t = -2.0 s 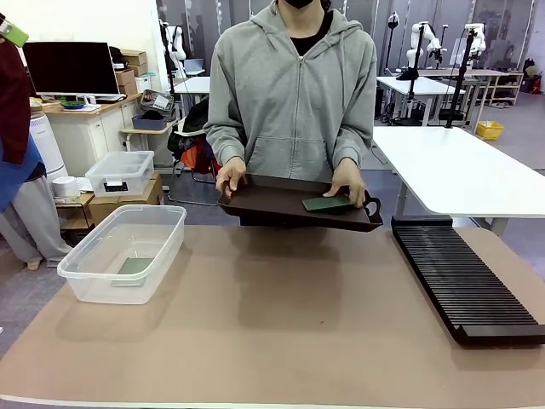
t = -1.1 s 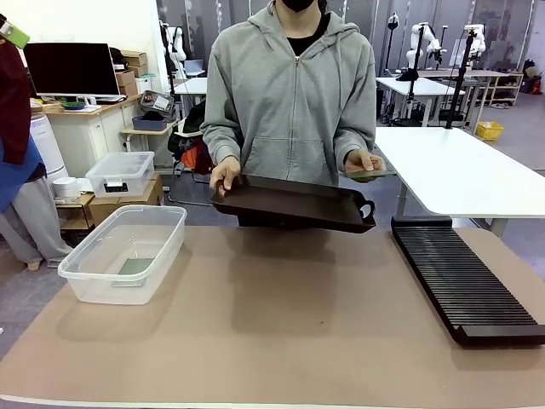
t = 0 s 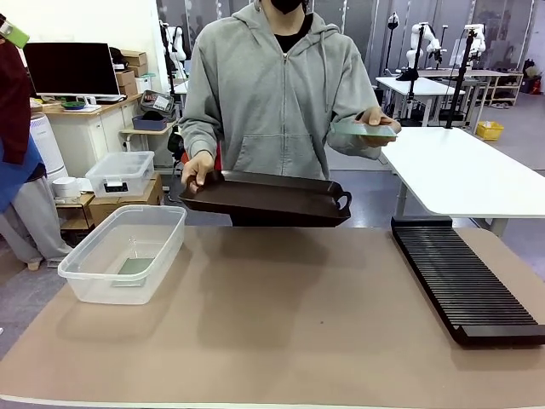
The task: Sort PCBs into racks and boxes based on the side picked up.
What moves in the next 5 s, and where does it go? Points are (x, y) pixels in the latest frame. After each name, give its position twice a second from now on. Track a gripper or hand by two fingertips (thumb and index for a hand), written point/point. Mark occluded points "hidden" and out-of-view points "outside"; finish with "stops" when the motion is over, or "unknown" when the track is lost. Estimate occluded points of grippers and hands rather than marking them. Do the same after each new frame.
green circuit board: (364, 130) (372, 140) (376, 143) (375, 144) (375, 145) stops
dark brown tray: (265, 199) (278, 199) (295, 199) (293, 199) stops
hand on the left: (200, 184)/(184, 183) (211, 186)/(196, 187) (227, 186)/(211, 187) stops
hand on the right: (373, 124)/(387, 133) (379, 134)/(393, 141) (383, 137)/(398, 144) (383, 138)/(397, 145) stops
robot's right gripper: outside outside outside outside outside outside outside (520, 134)/(511, 91) (471, 142)/(463, 100) (459, 143)/(452, 103) (455, 146)/(448, 106)

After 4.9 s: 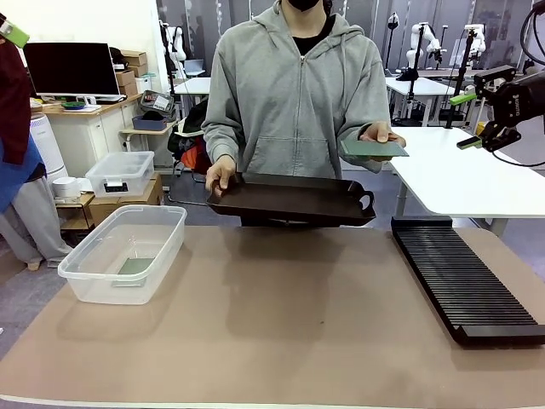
green circuit board: (374, 148) (373, 149) (374, 150) (376, 150) (379, 149) (381, 146) (381, 142) stops
hand on the left: (223, 188)/(208, 189) (223, 188)/(207, 189) (222, 187)/(207, 188) (221, 187)/(206, 188) (221, 188)/(206, 189) (221, 188)/(205, 189) (221, 188)/(205, 189) (221, 188)/(205, 189) (219, 188)/(204, 189) (216, 189)/(201, 190) (212, 189)/(196, 190)
hand on the right: (382, 141)/(396, 148) (381, 142)/(395, 149) (382, 142)/(396, 149) (384, 142)/(397, 148) (384, 140)/(398, 147) (385, 137)/(399, 144) (386, 132)/(399, 140) (387, 131)/(399, 139) (390, 126)/(399, 140) (402, 109)/(399, 145) (400, 122)/(394, 151)
robot's right gripper: (458, 145)/(450, 104) (427, 155)/(423, 114) (416, 155)/(415, 114) (399, 154)/(401, 119) (392, 153)/(394, 127) (392, 145)/(392, 139) (393, 139)/(393, 138) stops

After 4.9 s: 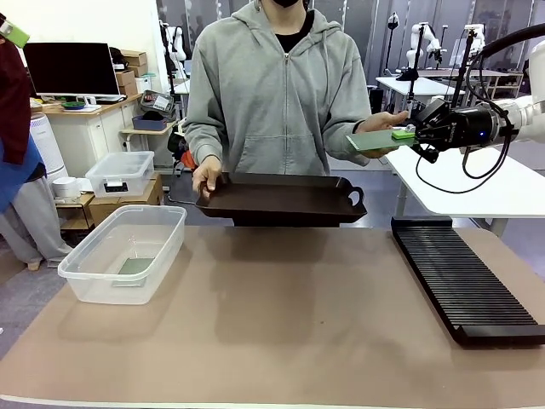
green circuit board: (381, 140) (383, 138) (402, 141) (440, 157) (472, 183) (482, 189) (473, 189) (480, 200) (489, 202) (490, 201) (479, 208)
hand on the right: (407, 113)/(398, 146) (374, 157)/(378, 173) (353, 185)/(368, 189) (352, 189)/(369, 190) stops
robot's right gripper: (393, 138)/(394, 137) (393, 138)/(394, 137) (412, 130)/(413, 129) (450, 152)/(450, 151) (488, 181)/(488, 181) (496, 185)/(497, 185) (487, 183)/(487, 183) (491, 200)/(492, 200) (505, 200)/(506, 200) (503, 197)/(503, 197) (493, 205)/(494, 206)

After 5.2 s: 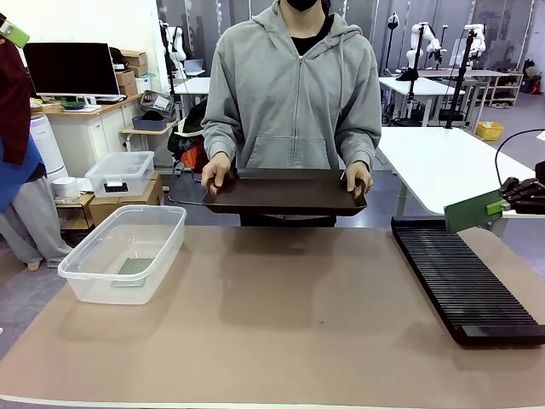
green circuit board: (473, 211) (465, 228) (456, 244) (454, 250) (453, 253) (452, 254) (450, 254) (451, 255) (452, 256) (457, 261) (457, 261)
robot's right gripper: (486, 209)/(487, 210) (478, 224)/(478, 225) (467, 241)/(468, 241) (466, 249)/(466, 250) (465, 251)/(466, 252) (462, 252)/(463, 253) (461, 253)/(461, 254) (462, 254)/(462, 254) (464, 256)/(464, 256) (462, 256)/(470, 265) (463, 249)/(477, 265)

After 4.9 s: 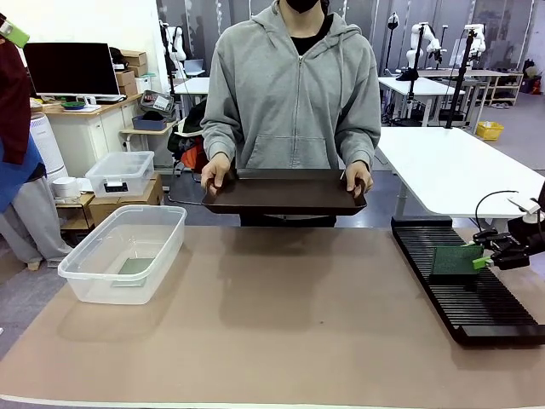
robot's right gripper: (462, 251)/(476, 266) (471, 232)/(489, 251) (477, 211)/(498, 232) (477, 213)/(497, 234) (477, 212)/(498, 233) (473, 181)/(492, 202) (473, 119)/(490, 135) (489, 77)/(496, 77) (493, 78)/(500, 78) (523, 47)/(535, 43) (542, 15)/outside

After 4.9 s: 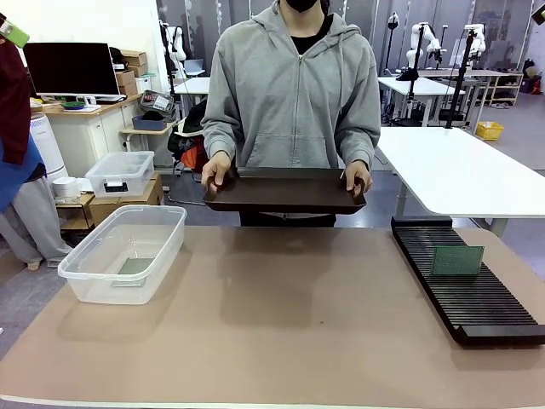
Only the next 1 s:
robot's right gripper: (539, 18)/outside outside outside

